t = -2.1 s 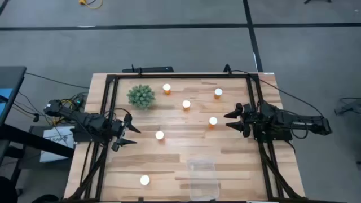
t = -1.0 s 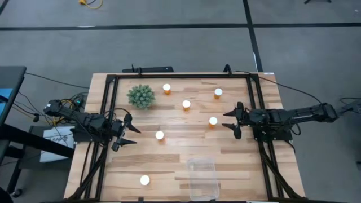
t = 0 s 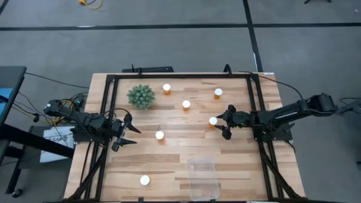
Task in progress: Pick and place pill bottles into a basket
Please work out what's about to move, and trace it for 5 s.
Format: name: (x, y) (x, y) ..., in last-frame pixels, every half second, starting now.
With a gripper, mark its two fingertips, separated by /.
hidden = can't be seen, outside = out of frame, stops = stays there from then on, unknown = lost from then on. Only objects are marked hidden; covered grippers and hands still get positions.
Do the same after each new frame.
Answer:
orange pill bottle with white cap: (213, 122) (212, 122) (212, 123) (209, 122) (209, 127) (216, 146) (221, 163) (218, 173) (215, 182) (213, 187) (212, 187)
robot's right gripper: (214, 126)/(216, 117) (207, 126)/(209, 117) (207, 125)/(208, 120) (204, 126)/(204, 121) (204, 128)/(202, 122) (213, 155)/(209, 149) (218, 174)/(213, 168) (208, 179)/(204, 173) (209, 189)/(204, 183) (214, 199)/(209, 193) (208, 192)/(203, 186)

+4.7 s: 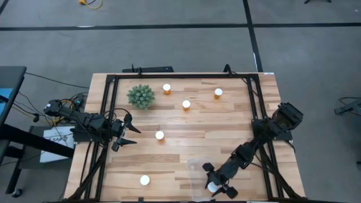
robot's right gripper: (211, 196)/(205, 189) (210, 194)/(204, 187) (210, 193)/(206, 188) (205, 185)/(201, 180) (200, 127)/(200, 122) (205, 111)/(210, 106) (213, 102)/(221, 97) (215, 99)/(222, 94) (214, 99)/(222, 95) (214, 98)/(224, 93) (214, 97)/(225, 92)

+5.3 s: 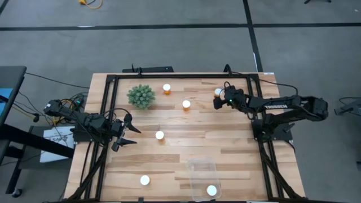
orange pill bottle with white cap: (218, 94) (216, 94) (215, 94) (212, 97) (208, 104) (206, 114) (221, 144) (226, 164) (220, 175) (213, 177) (209, 176)
robot's right gripper: (214, 96)/(224, 92) (210, 96)/(220, 92) (211, 95)/(217, 93) (205, 95)/(210, 93) (195, 95)/(199, 91) (201, 117)/(203, 112) (217, 151)/(216, 144) (226, 169)/(225, 161) (217, 183)/(216, 175) (208, 181)/(208, 173) (206, 182)/(206, 175)

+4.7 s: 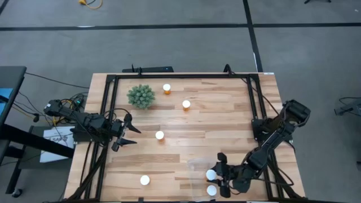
orange pill bottle with white cap: (210, 176) (208, 176) (204, 176) (198, 170) (193, 168) (191, 169) (189, 170) stops
robot's right gripper: (207, 181)/(207, 173) (204, 181)/(204, 174) (201, 180)/(201, 173) (195, 174)/(194, 167) (190, 171)/(190, 164) (187, 175)/(187, 168) (188, 176)/(187, 167) (188, 176)/(187, 166) (185, 170)/(184, 160) (188, 137)/(190, 128) (195, 122)/(198, 116)

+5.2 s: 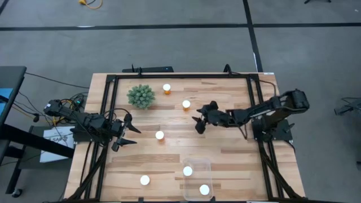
orange pill bottle with white cap: (186, 105) (186, 105) (186, 106) (185, 106) (185, 106) (184, 106) (184, 106) (181, 107) (176, 108) stops
robot's right gripper: (192, 117)/(196, 111) (187, 115)/(190, 110) (186, 109)/(190, 103) (185, 110)/(189, 104) (185, 112)/(189, 106) (186, 112)/(190, 104) (185, 110)/(189, 101) (180, 115)/(184, 107) (177, 114)/(180, 105) (175, 114)/(177, 106) (174, 112)/(176, 106)

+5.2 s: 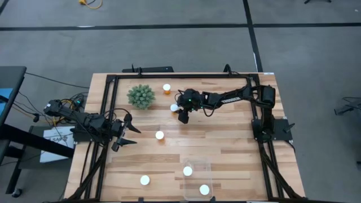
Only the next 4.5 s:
orange pill bottle with white cap: (174, 109) (173, 110) (173, 110) (173, 110) (173, 110) (170, 111) (168, 112) stops
robot's right gripper: (175, 111)/(176, 107) (176, 112)/(177, 109) (176, 115)/(178, 108) (173, 116)/(176, 104) (173, 115)/(176, 104) (172, 119)/(174, 109) (165, 115)/(168, 104) (165, 115)/(167, 106) (165, 115)/(167, 109) (166, 116)/(167, 112)

